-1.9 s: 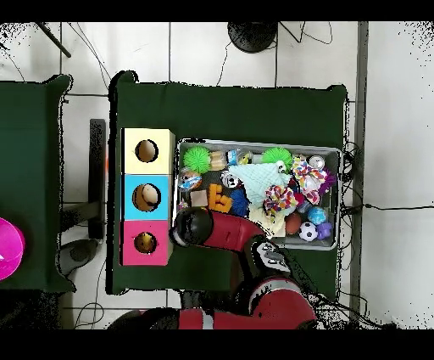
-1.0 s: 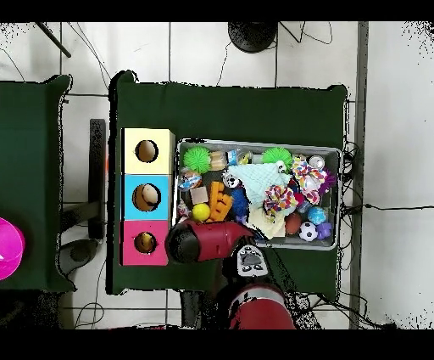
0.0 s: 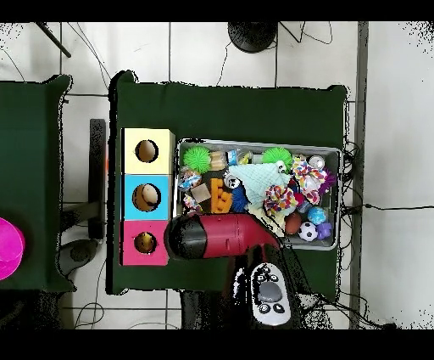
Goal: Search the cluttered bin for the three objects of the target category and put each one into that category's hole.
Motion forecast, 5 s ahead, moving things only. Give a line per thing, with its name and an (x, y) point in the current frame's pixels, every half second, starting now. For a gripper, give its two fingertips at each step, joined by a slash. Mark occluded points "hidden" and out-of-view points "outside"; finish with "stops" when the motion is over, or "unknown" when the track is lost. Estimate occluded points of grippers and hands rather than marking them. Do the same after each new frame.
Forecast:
small polka-dot cloth: (191, 205) (193, 203) (197, 201) (199, 200) (199, 201) (195, 200) (193, 194) hidden hidden hidden hidden
gripper: (208, 219)/(208, 219) (210, 213)/(210, 213) (208, 213)/(213, 215) (205, 214)/(217, 220) (204, 216)/(216, 222) (200, 212)/(211, 218) (195, 197)/(206, 201) (192, 191)/(204, 195) (192, 191)/(204, 194) (191, 193)/(203, 196) (181, 195)/(194, 200)

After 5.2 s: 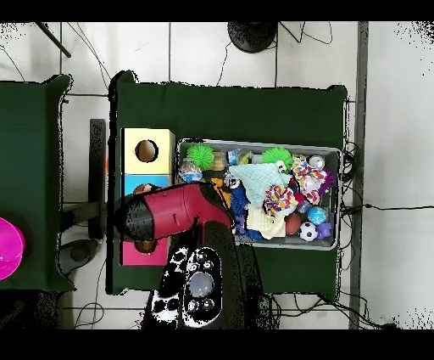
gripper: (178, 194)/(191, 199) (175, 189)/(189, 195) (176, 167)/(190, 173) (184, 157)/(197, 162) (196, 154)/(208, 160) (197, 156)/(209, 161) (189, 156)/(201, 160) (191, 154)/(203, 157) (194, 155)/(200, 156) (196, 156)/(196, 156) (198, 161)/(198, 161)

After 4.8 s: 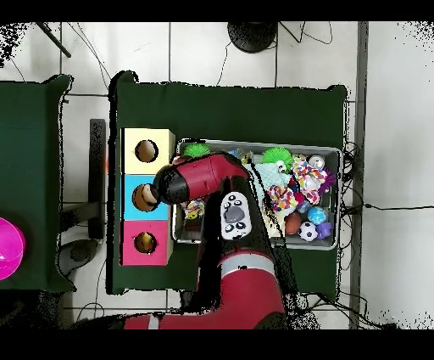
green spiky ball: (197, 157) (197, 160) (198, 164) (197, 172) (198, 178) (198, 179) (200, 180) (211, 169) (215, 165) stops
small polka-dot cloth: (194, 205) (194, 209) (194, 211) (194, 213) stops
gripper: (197, 159)/(197, 159) (199, 167)/(199, 167) (199, 169)/(199, 169) (199, 179)/(199, 179) (199, 188)/(199, 188) (195, 187)/(206, 191) (188, 192)/(200, 196) (186, 192)/(198, 197) (197, 185)/(209, 192) (212, 184)/(224, 190) (232, 186)/(245, 192)

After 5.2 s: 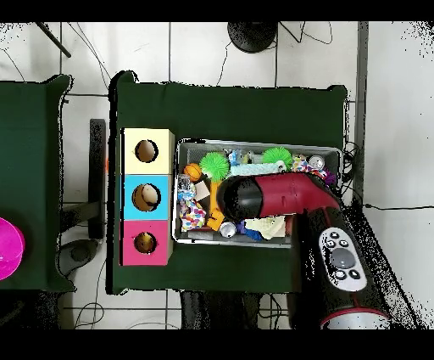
green spiky ball: (215, 166) (215, 166) (215, 166) (214, 166) (214, 166) (213, 167) (211, 168) (208, 168) (206, 168) stops
orange toy brick: (218, 205) (218, 205) (218, 205) (218, 205) (217, 206) (216, 207) (214, 209) (211, 210) stops
light blue towel: (258, 181) (258, 181) (259, 179) (253, 177) (251, 177) (249, 177) (244, 175) (240, 172) (238, 172) (235, 171) (234, 171)
pale yellow towel: (266, 220) (266, 220) (266, 218) (264, 217) (264, 217) (263, 217) (259, 216) (256, 215) stops
gripper: (246, 188)/(258, 194) (273, 193)/(285, 199) (276, 190)/(287, 196) (268, 185)/(276, 189) (272, 187)/(272, 187) (269, 186)/(269, 186) (253, 184)/(253, 184) (240, 182)/(240, 182) (239, 181)/(239, 181) (232, 178)/(236, 180) (223, 175)/(233, 182)

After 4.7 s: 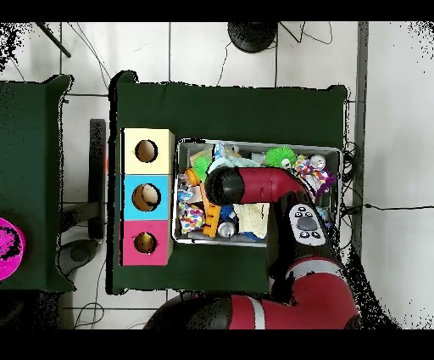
gripper: (226, 175)/(237, 180) (224, 175)/(234, 182) (223, 180)/(233, 187) (220, 192)/(231, 199) (235, 193)/(247, 200) (256, 197)/(267, 204) (275, 201)/(287, 209) (276, 209)/(287, 216) (264, 204)/(274, 210) (259, 201)/(270, 206) (255, 197)/(266, 204)

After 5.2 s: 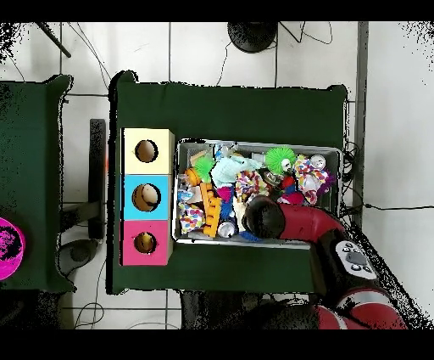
polka-dot cloth: (251, 184) (245, 184) (231, 183) stops
pale yellow towel: (249, 213) (243, 211) (237, 209) stops
gripper: (255, 198)/(265, 205) (249, 200)/(258, 208) (220, 206)/(231, 213) (210, 224)/(220, 233) (239, 213)/(250, 221) (266, 207)/(277, 216) (284, 205)/(294, 214) (271, 213)/(280, 222) (267, 207)/(276, 215) (272, 185)/(280, 193) (267, 189)/(275, 197)

